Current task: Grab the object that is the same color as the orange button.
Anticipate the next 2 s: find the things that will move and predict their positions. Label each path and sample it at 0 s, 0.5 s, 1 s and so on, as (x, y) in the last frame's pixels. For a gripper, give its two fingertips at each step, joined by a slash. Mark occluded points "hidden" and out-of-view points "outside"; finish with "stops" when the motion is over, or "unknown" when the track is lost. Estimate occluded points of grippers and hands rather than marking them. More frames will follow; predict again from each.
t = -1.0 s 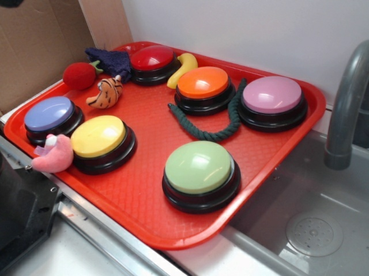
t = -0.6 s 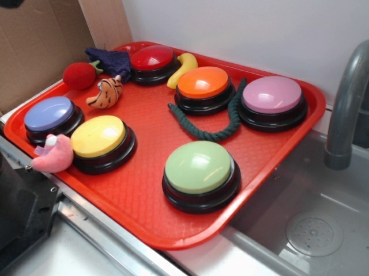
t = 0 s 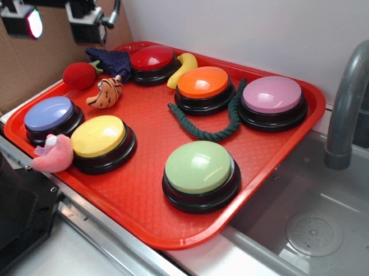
orange striped plush toy: (106, 94) (106, 94) (106, 94) (105, 94) (92, 75)
robot's right gripper: (30, 32)/(82, 36) (69, 70)/(112, 70) (94, 91)/(131, 93) (103, 96)/(130, 95) (93, 74)/(122, 76)

